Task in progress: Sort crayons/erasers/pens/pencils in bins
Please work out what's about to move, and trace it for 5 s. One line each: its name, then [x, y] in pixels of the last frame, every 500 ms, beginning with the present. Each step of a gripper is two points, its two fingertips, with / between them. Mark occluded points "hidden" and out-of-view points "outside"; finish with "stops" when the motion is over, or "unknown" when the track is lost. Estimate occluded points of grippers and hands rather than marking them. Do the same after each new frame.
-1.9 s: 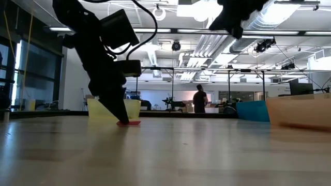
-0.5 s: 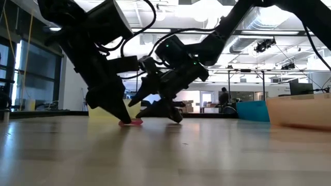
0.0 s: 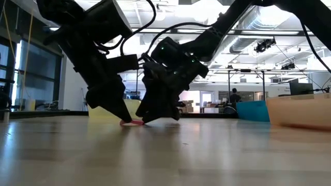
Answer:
pink eraser: [132, 122] [132, 122] [132, 122] [132, 122] [132, 122] [127, 115] [126, 109] [124, 89] [125, 90] [126, 103] [126, 116]
robot's left gripper: [130, 118]/[130, 119] [131, 118]/[131, 119] [131, 117]/[132, 118] [117, 118]/[116, 121] [96, 110]/[93, 113] [87, 82]/[84, 81] [86, 49]/[86, 41] [79, 22]/[79, 20] [79, 17]/[79, 17] [80, 18]/[80, 18] [99, 15]/[99, 15]
robot's right gripper: [138, 116]/[143, 123] [136, 123]/[137, 123] [139, 126]/[139, 126] [142, 128]/[142, 127] [139, 125]/[139, 125] [132, 116]/[132, 116] [130, 109]/[131, 110] [125, 66]/[126, 67] [130, 96]/[132, 96] [126, 92]/[132, 95] [126, 69]/[126, 69]

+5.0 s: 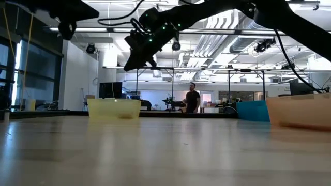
robot's left gripper: [99, 15]/[99, 15] [101, 13]/[101, 13] [98, 19]/[98, 19] [98, 18]/[98, 18] [98, 21]/[98, 21] [93, 35]/[93, 35] [91, 50]/[91, 50] [91, 53]/[91, 53] stops
robot's right gripper: [126, 69]/[126, 69] [109, 64]/[109, 64] [137, 69]/[137, 69] [210, 42]/[210, 42] [259, 30]/[259, 30] [259, 51]/[259, 51] [257, 52]/[257, 52] [255, 55]/[255, 55] stops

